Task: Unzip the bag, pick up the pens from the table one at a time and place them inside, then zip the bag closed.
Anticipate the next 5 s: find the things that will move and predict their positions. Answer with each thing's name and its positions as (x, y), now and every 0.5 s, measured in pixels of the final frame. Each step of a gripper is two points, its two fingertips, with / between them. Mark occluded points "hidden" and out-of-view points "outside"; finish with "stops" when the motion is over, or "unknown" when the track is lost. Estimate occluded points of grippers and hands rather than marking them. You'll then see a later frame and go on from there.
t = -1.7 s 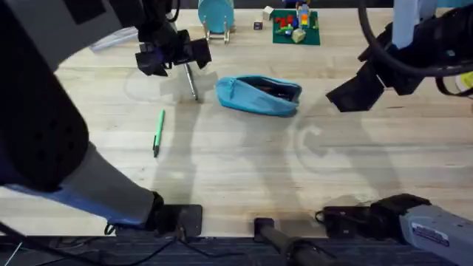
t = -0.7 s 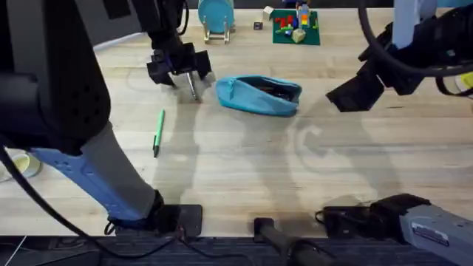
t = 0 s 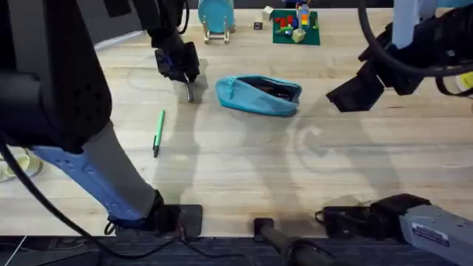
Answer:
silver-gray pen: (186, 80) (185, 67) (184, 53) (190, 42) (223, 40) (256, 38) (271, 42) (273, 50) (275, 58) (273, 65) (273, 69)
robot's left gripper: (189, 79)/(189, 79) (185, 64)/(185, 64) (178, 45)/(178, 45) (194, 39)/(194, 39) (236, 35)/(236, 35) (266, 35)/(266, 35) (270, 36)/(270, 36) (277, 50)/(277, 50) (276, 58)/(276, 58) (274, 66)/(274, 66) (275, 70)/(275, 70)

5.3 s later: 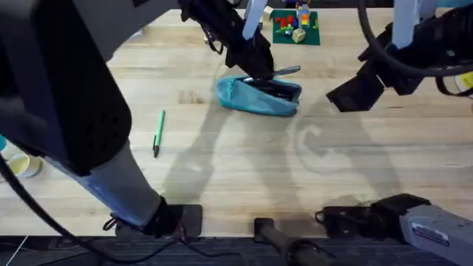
silver-gray pen: (272, 74) (269, 78) (268, 79) (266, 89) (267, 92) stops
robot's left gripper: (274, 74)/(274, 74) (271, 78)/(271, 78) (269, 79)/(269, 79) (269, 85)/(269, 86) (269, 74)/(270, 99) (268, 66)/(274, 90) (254, 44)/(267, 69) (235, 26)/(250, 59) (184, 5)/(213, 41) (132, 48)/(172, 72) (115, 94)/(157, 92)

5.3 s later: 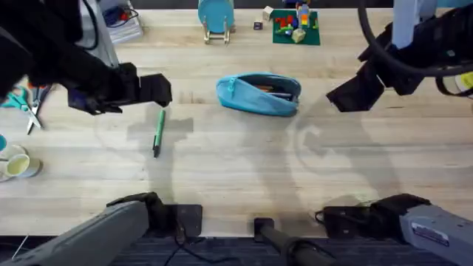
green pen: (159, 133) (159, 133) (159, 133) (159, 133) (159, 133) (160, 133) (155, 119) (141, 87) (152, 63) (195, 51) (231, 48)
robot's left gripper: (122, 108)/(161, 102) (129, 119)/(165, 111) (138, 122)/(171, 116) (143, 126)/(175, 121) (148, 124)/(173, 120) (161, 122)/(161, 122) (158, 113)/(158, 113) (140, 74)/(140, 74) (157, 41)/(157, 41) (215, 29)/(215, 29) (251, 28)/(251, 28)

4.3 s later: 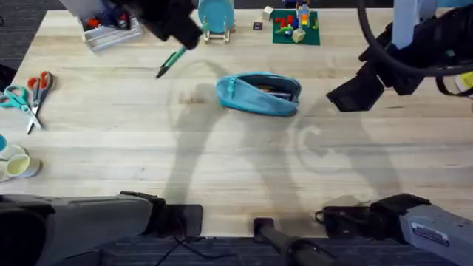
green pen: (181, 52) (217, 50) (252, 47) (274, 53) (274, 72) (267, 81) (267, 81) (263, 64) (263, 61) (262, 58) (263, 62)
robot's left gripper: (193, 40)/(193, 40) (238, 23)/(238, 23) (266, 39)/(266, 39) (289, 50)/(289, 50) (284, 68)/(284, 68) (279, 79)/(279, 79) (279, 81)/(279, 81) (276, 61)/(276, 61) (274, 52)/(274, 52) (273, 55)/(273, 55) (280, 67)/(280, 67)

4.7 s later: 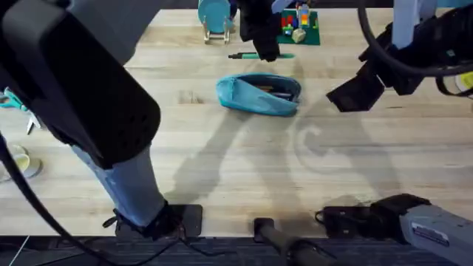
green pen: (262, 56) (263, 66) (265, 76) (266, 86) (267, 89) (267, 91) (268, 92) hidden hidden hidden hidden
robot's left gripper: (275, 56)/(275, 56) (283, 75)/(283, 75) (283, 78)/(283, 78) (278, 88)/(278, 88) (278, 90)/(278, 90) (278, 90)/(278, 90) (277, 78)/(278, 104) (275, 78)/(278, 104) (273, 50)/(277, 84) (253, 26)/(261, 69) (225, 35)/(234, 78)

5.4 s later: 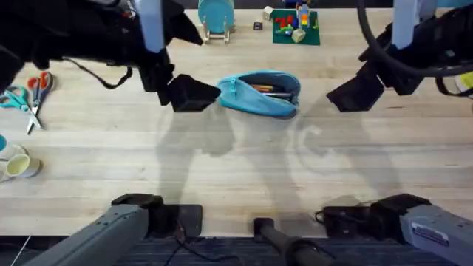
robot's left gripper: (203, 44)/(220, 87) (185, 45)/(205, 80) (172, 52)/(191, 78) (178, 59)/(194, 84) stops
robot's right gripper: (329, 91)/(359, 58) (329, 91)/(359, 58) (329, 91)/(359, 58) (329, 91)/(359, 58) (330, 91)/(360, 58) (327, 92)/(356, 60) (294, 83)/(317, 72) (273, 74)/(306, 76) (258, 80)/(299, 82) (243, 94)/(286, 92) (238, 99)/(280, 99)

